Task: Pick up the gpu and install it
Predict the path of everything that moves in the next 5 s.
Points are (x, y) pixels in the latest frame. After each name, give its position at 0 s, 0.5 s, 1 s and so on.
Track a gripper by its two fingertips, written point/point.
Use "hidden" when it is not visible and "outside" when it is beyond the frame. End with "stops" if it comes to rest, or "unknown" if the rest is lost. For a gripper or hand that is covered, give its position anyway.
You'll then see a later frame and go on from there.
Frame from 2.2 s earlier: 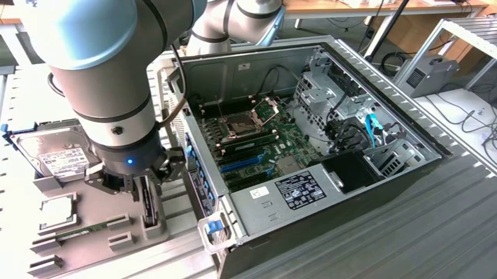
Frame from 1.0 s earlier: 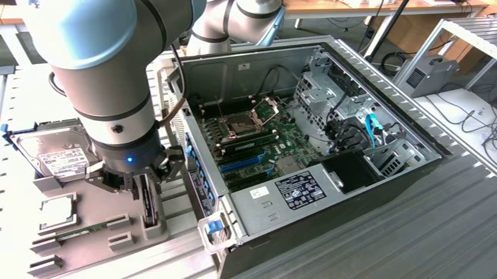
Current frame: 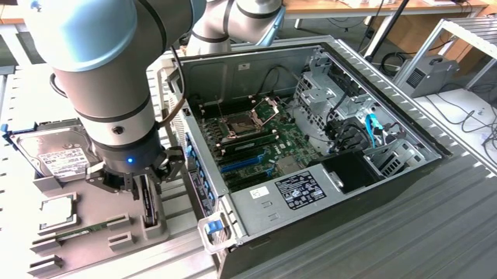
gripper: (159, 190)/(139, 195) (159, 190)/(139, 195) (159, 190)/(139, 195) (159, 190)/(140, 195) (159, 190)/(140, 195) (159, 191)/(140, 195) (159, 191)/(140, 196) (158, 188)/(139, 193) (154, 180)/(135, 185) stops

